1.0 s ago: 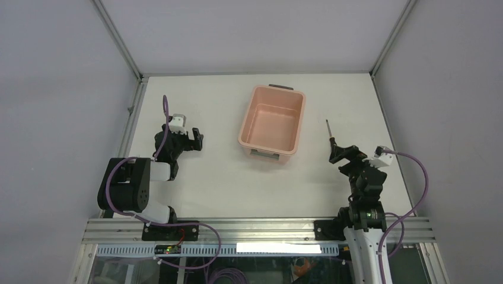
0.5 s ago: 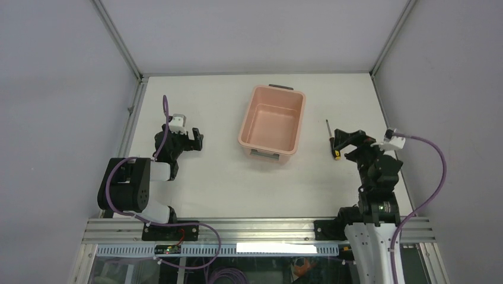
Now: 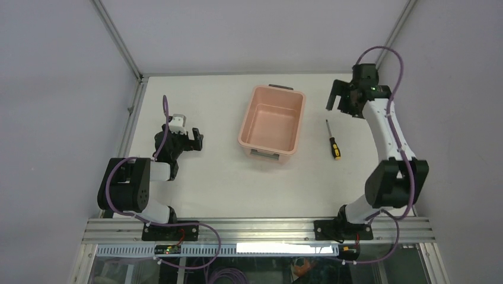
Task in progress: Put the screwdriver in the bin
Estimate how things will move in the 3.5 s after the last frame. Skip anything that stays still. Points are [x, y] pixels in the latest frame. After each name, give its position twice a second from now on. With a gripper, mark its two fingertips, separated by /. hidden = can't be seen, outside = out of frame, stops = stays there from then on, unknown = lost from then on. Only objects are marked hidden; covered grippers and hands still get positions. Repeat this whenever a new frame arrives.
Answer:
black and yellow screwdriver: [333, 142] [333, 142] [336, 136] [334, 110] [273, 117] [271, 131] [269, 136] [269, 137]
robot's right gripper: [330, 108]/[353, 114] [323, 148]/[343, 151] [334, 148]/[336, 148] [334, 114]/[338, 115] [271, 122]/[275, 123] [271, 142]/[275, 141] [264, 138]/[281, 138] [288, 105]/[312, 107]

